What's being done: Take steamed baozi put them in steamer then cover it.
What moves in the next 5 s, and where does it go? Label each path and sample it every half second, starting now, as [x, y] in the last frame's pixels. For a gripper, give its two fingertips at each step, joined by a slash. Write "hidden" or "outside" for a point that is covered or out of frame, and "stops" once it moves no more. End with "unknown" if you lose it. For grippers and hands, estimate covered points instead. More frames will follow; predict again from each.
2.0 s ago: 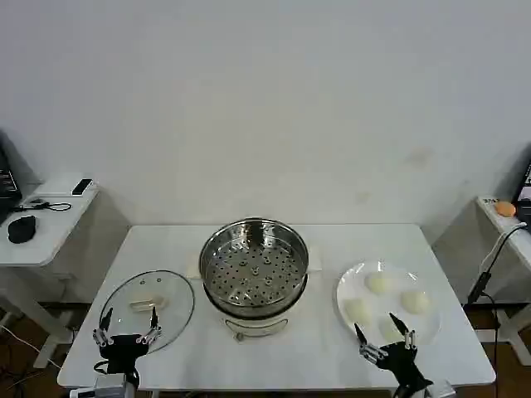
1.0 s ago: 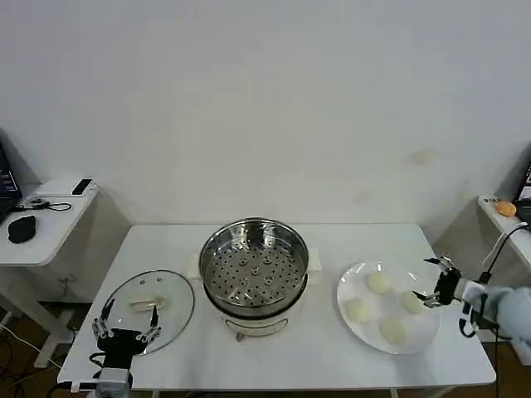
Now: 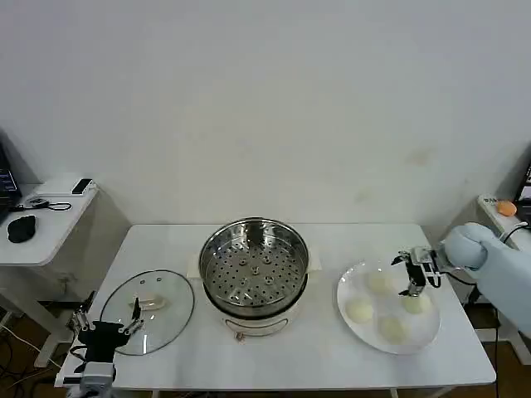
white baozi: [378, 283] [378, 283] [379, 282] [380, 266] [358, 228] [303, 209] [261, 223] [250, 237] [249, 241] stops
robot's left gripper: [100, 289]/[138, 294] [98, 290]/[136, 295] [97, 290]/[135, 295] [98, 289]/[136, 294] [95, 290]/[133, 295] [90, 293]/[128, 298] [83, 297]/[122, 301] [82, 297]/[121, 300] [82, 298]/[121, 301] [88, 292]/[126, 296] [98, 284]/[136, 289]
robot's right gripper: [389, 294]/[382, 270] [382, 296]/[375, 272] [380, 294]/[375, 276] [380, 271]/[375, 252] [346, 224]/[339, 204] [281, 222]/[269, 204] [260, 242]/[242, 229] [258, 248]/[239, 240] [261, 252]/[237, 243] [264, 241]/[240, 227] [329, 236]/[311, 212]

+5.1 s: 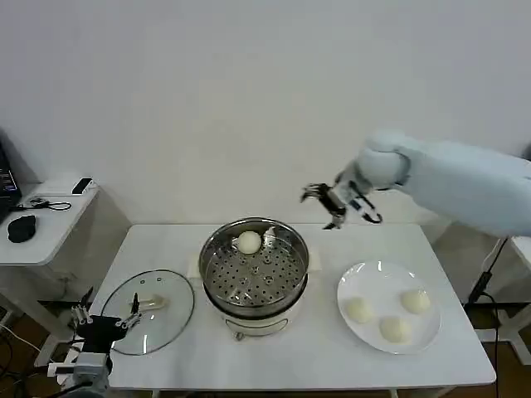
white baozi: [358, 310] [358, 310] [358, 310] [358, 310] [358, 310] [362, 300] [360, 271] [328, 234] [273, 229] [236, 248] [226, 264]
robot's left gripper: [101, 284]/[139, 289] [105, 285]/[142, 291] [106, 289]/[142, 295] [102, 291]/[138, 296] [101, 292]/[137, 297] [102, 290]/[139, 295] [105, 283]/[141, 288] [99, 281]/[136, 286] [89, 280]/[127, 285] stops
robot's right gripper: [343, 243]/[327, 219] [374, 294]/[362, 267] [376, 322]/[365, 295] [364, 325]/[353, 299] [359, 324]/[351, 304] [365, 316]/[356, 296] [360, 273]/[353, 252] [316, 238]/[309, 216] [254, 248]/[249, 227] [228, 269]/[224, 248] [226, 282]/[222, 256]

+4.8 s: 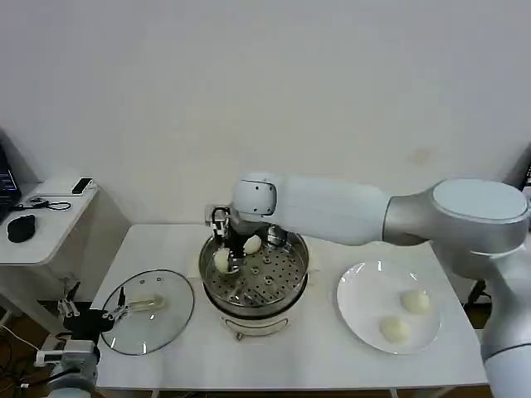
white baozi: [395, 329] [395, 329] [395, 329] [395, 329] [395, 329] [395, 329] [395, 329] [397, 329] [397, 323] [395, 292] [380, 256]
robot's left gripper: [85, 279]/[123, 283] [85, 280]/[123, 283] [89, 279]/[128, 282] [98, 273]/[136, 278] [109, 280]/[145, 285] [110, 288]/[145, 293] [107, 287]/[142, 292] [108, 287]/[143, 292] [108, 286]/[143, 291] [106, 284]/[142, 289] [103, 284]/[139, 288]
robot's right gripper: [224, 277]/[221, 256] [227, 280]/[223, 254] [266, 258]/[260, 231] [343, 261]/[336, 233] [397, 313]/[390, 284] [415, 346]/[404, 316] [403, 349]/[394, 319] [398, 347]/[390, 320] [399, 343]/[392, 321] [398, 307]/[393, 285] [371, 261]/[365, 239]

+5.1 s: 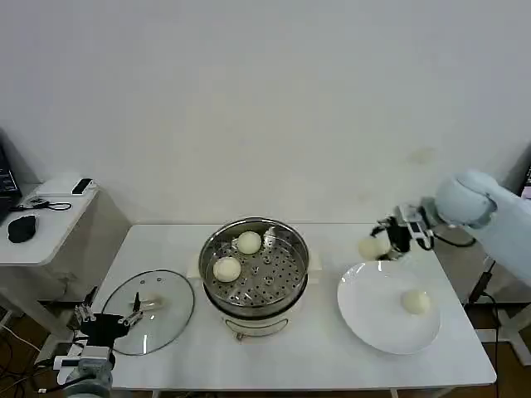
white baozi: [373, 247] [310, 223] [263, 257] [260, 274] [257, 289] stops
robot's left gripper: [101, 285]/[137, 289] [86, 287]/[124, 290] [74, 288]/[114, 291] [71, 289]/[111, 291] [70, 289]/[111, 291] [70, 288]/[110, 290] [74, 281]/[114, 284] [85, 275]/[124, 280] [92, 279]/[129, 284] [91, 282]/[128, 287] [90, 284]/[127, 289]
robot's right gripper: [360, 252]/[354, 229] [299, 243]/[288, 223] [266, 277]/[249, 260] [264, 294]/[244, 280] [270, 304]/[244, 289] [270, 293]/[244, 277] [302, 258]/[280, 236] [387, 261]/[373, 235] [426, 294]/[415, 267] [429, 311]/[420, 285] [419, 317]/[412, 292]

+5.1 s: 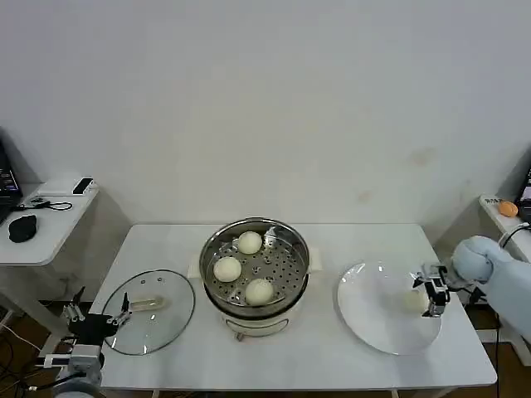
white baozi: [416, 301] [415, 299] [386, 264] [358, 229] [321, 224] [277, 240] [281, 256] [283, 261] stops
robot's right gripper: [418, 317]/[411, 293] [416, 313]/[410, 291] [413, 291]/[408, 269] [365, 240]/[360, 217] [298, 232]/[294, 209] [278, 258]/[274, 235] [282, 273]/[278, 251] [282, 272]/[278, 246] [276, 253]/[274, 226] [258, 225]/[269, 198] [300, 211]/[326, 195]

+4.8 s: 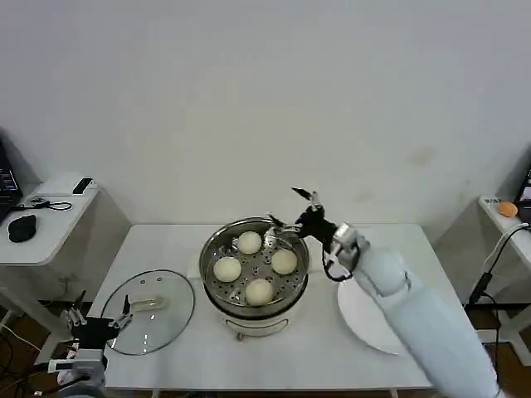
glass lid with cream handle: [148, 313] [148, 313] [148, 313] [148, 313] [148, 313] [148, 313] [147, 312] [143, 308] [135, 297] [134, 275] [146, 260]
robot's left gripper: [90, 288]/[127, 291] [98, 283]/[128, 295] [122, 282]/[135, 301] [138, 284]/[146, 303] [139, 286]/[145, 305] [141, 281]/[146, 300] [144, 283]/[144, 283] [143, 284]/[143, 284] [133, 275]/[133, 275] [127, 247]/[127, 247] [148, 230]/[148, 230]
robot's right gripper: [272, 208]/[294, 187] [347, 235]/[378, 226] [399, 268]/[435, 265] [422, 281]/[461, 281] [425, 287]/[464, 287] [422, 291]/[461, 291] [420, 293]/[459, 293] [419, 292]/[458, 292] [415, 294]/[453, 292] [412, 297]/[449, 294] [406, 300]/[442, 297]

